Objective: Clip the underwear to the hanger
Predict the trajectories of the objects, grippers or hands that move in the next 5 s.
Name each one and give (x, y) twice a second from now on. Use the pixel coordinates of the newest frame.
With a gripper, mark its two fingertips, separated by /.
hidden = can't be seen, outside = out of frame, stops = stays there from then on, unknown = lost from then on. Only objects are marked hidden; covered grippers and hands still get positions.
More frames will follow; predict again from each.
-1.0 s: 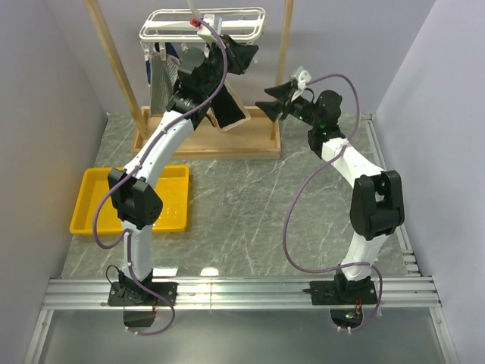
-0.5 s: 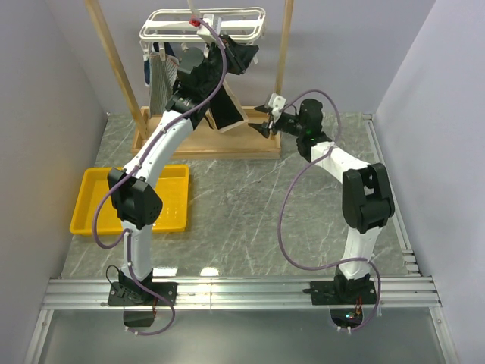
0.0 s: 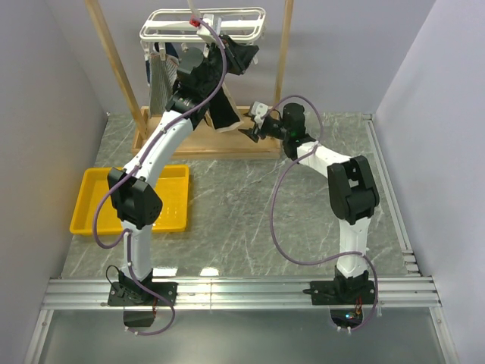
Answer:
robot's left gripper: (254, 46)/(256, 47) (254, 48)/(257, 48) (252, 55)/(254, 55) (245, 60)/(247, 61) (248, 64)/(250, 65) (247, 66)/(248, 67) (247, 66)/(249, 67) (246, 68)/(247, 70) stops
robot's right gripper: (239, 130)/(244, 115) (238, 122)/(244, 108) (241, 113)/(241, 113) (247, 83)/(247, 83) (246, 74)/(246, 74) (247, 78)/(247, 78) (243, 74)/(243, 74) (242, 79)/(242, 79) stops

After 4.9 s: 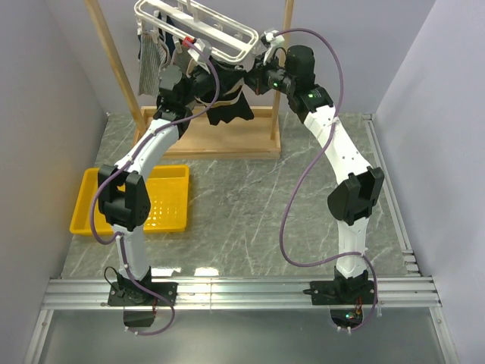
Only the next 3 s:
black underwear with beige trim: (224, 95) (223, 94) (226, 96) (226, 97) (222, 99) (233, 92) (234, 89)
robot's left gripper: (245, 71)/(247, 72) (244, 71)/(245, 73) (242, 69)/(249, 76) (235, 62)/(249, 77) (194, 63)/(213, 75) (163, 100)/(185, 99) (150, 123)/(175, 121)
robot's right gripper: (240, 78)/(240, 78) (240, 80)/(240, 80) (240, 81)/(240, 81) (240, 78)/(240, 78) (247, 85)/(247, 84) (251, 104)/(264, 97) (279, 111)/(298, 100)

